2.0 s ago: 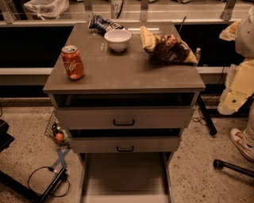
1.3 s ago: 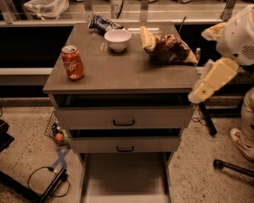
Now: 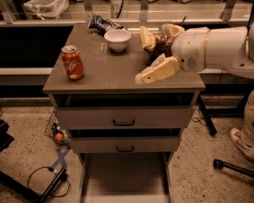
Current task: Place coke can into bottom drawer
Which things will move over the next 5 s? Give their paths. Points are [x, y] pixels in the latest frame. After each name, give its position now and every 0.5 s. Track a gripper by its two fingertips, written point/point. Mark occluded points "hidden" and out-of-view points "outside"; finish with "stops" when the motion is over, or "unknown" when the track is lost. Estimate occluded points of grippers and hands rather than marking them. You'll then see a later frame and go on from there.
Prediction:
red coke can: [73, 63] [73, 63] [73, 63] [73, 63] [73, 63] [79, 58] [81, 54] [81, 53] [84, 50] stops
robot gripper with cream fingers: [137, 80]/[164, 27] [115, 71]/[145, 29] [93, 61]/[126, 28] [75, 57]/[108, 30] [62, 65]/[97, 38] [75, 65]/[94, 51] [81, 57]/[85, 55] [66, 53]/[76, 47] [56, 61]/[85, 43] [56, 65]/[95, 40] [62, 63]/[102, 35]

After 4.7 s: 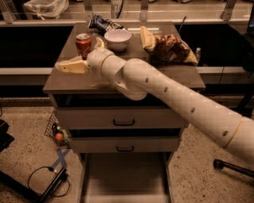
red coke can: [85, 50] [85, 50] [85, 50] [85, 50] [85, 50] [84, 50] [84, 50] [76, 52] [72, 53] [71, 54] [70, 54]
robot gripper with cream fingers: [56, 66]/[98, 38] [64, 61]/[104, 33] [61, 56]/[100, 26] [59, 54]/[97, 24] [58, 54]/[94, 25] [57, 55]/[92, 28] [56, 57]/[90, 31] [59, 54]/[79, 38] [62, 52]/[73, 42] [60, 52]/[72, 42] [59, 53]/[71, 42]

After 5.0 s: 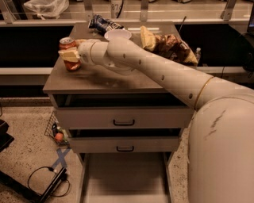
red coke can: [70, 54] [71, 38] [83, 46] [102, 65] [120, 85] [124, 108] [123, 110] [128, 122] [136, 135] [141, 146] [139, 151]
robot gripper with cream fingers: [59, 53]/[71, 42] [59, 37]/[71, 24] [71, 45]/[85, 30] [90, 65]/[105, 50] [109, 85]/[125, 69] [114, 107]/[128, 93] [114, 111]/[128, 96] [119, 125]/[131, 108] [128, 140]/[138, 123] [134, 152]/[143, 134] [133, 158]/[141, 140]

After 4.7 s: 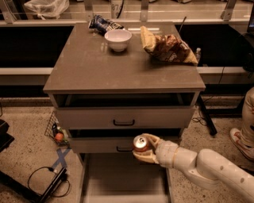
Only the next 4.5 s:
red coke can: [141, 147] [139, 154] [136, 166] [132, 175] [126, 175] [120, 174] [114, 177] [109, 181] stops
robot gripper with cream fingers: [134, 153]/[143, 135] [132, 160]/[141, 143] [130, 173]/[137, 156] [127, 184]/[132, 167] [121, 183]/[126, 167] [114, 182]/[120, 167] [109, 185]/[114, 170] [105, 189]/[110, 174] stops

